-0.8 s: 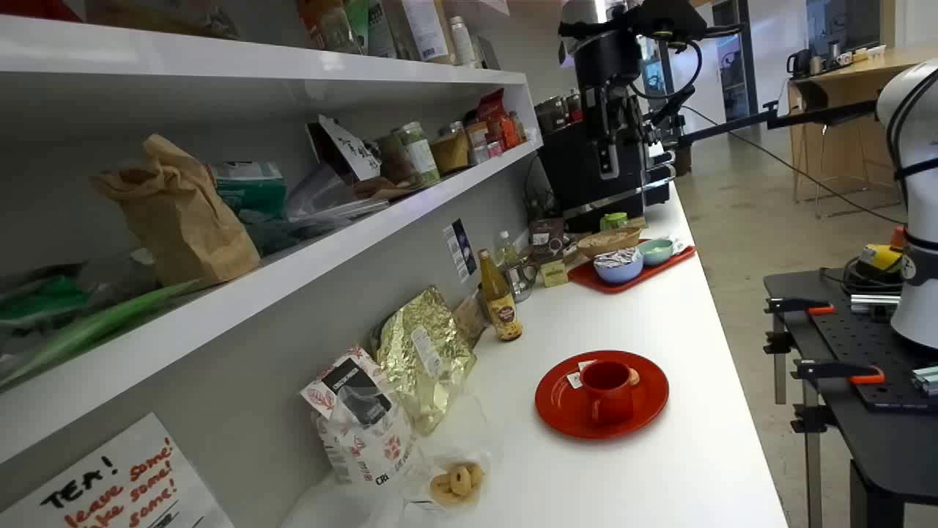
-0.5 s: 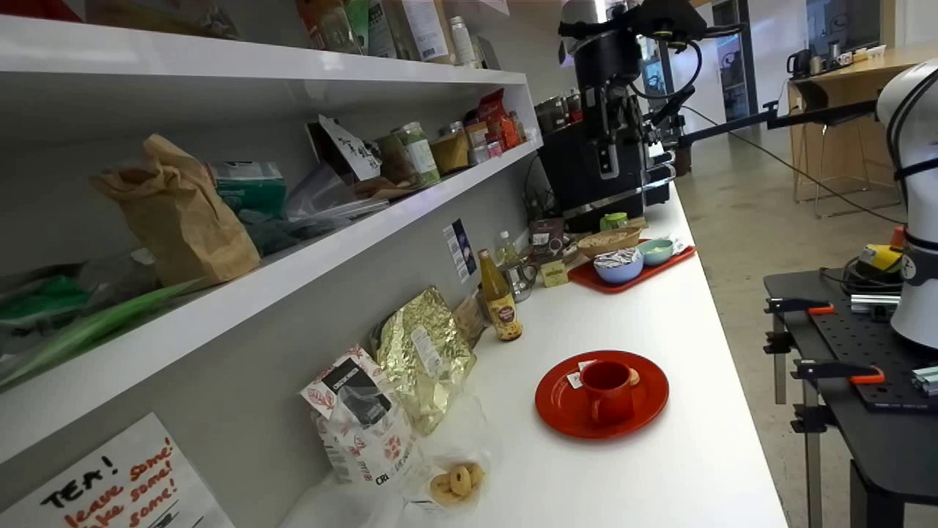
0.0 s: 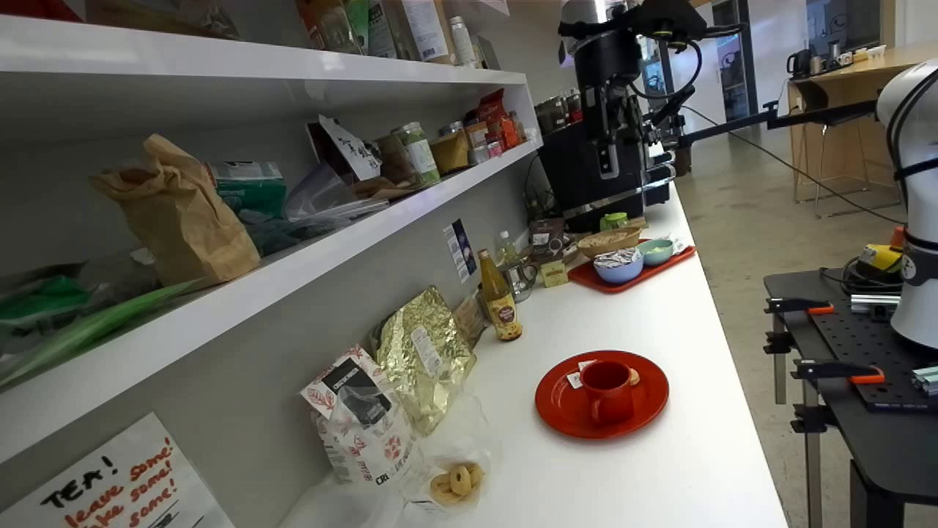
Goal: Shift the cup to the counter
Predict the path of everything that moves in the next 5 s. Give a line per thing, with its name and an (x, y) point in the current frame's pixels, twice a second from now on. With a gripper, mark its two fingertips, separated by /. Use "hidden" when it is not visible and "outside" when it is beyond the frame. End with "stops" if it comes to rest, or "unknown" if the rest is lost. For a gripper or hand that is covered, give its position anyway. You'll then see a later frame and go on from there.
gripper: (632, 173)/(609, 179) (608, 179)/(584, 189) (598, 221)/(577, 240) (626, 271)/(609, 296) (638, 308)/(619, 336) (630, 320)/(606, 349) (631, 329)/(605, 359) (639, 340)/(616, 372) (637, 339)/(614, 372) (635, 339)/(613, 372) (639, 356)/(625, 378)

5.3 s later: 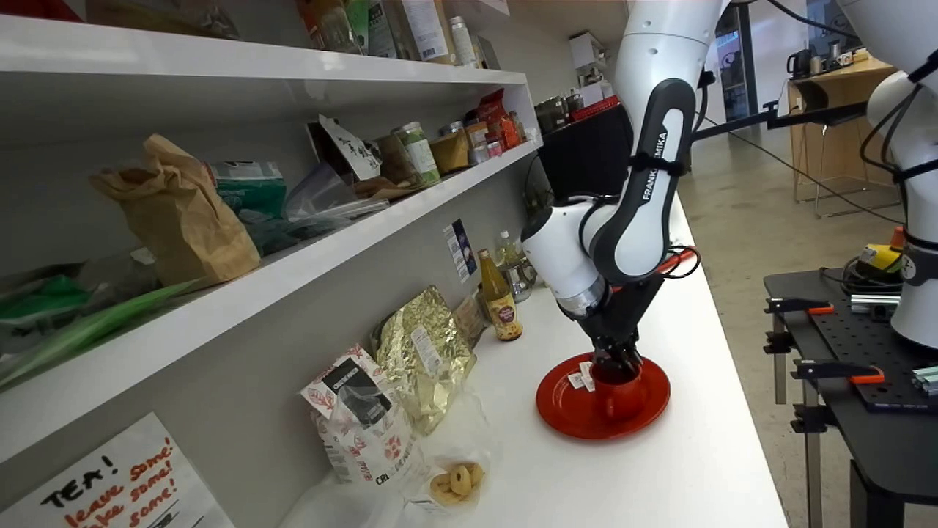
red cup: (619, 390) (611, 386) (580, 353) (575, 320) (586, 299) (599, 301) (605, 309) (611, 317) (616, 322) (621, 326) (626, 325)
gripper: (636, 364)/(630, 373) (620, 358)/(618, 361) (588, 331)/(586, 333) (582, 300)/(580, 301) (596, 277)/(594, 278) (608, 284)/(606, 285) (615, 294)/(612, 295) (620, 299)/(618, 300) (624, 303)/(622, 304) stops

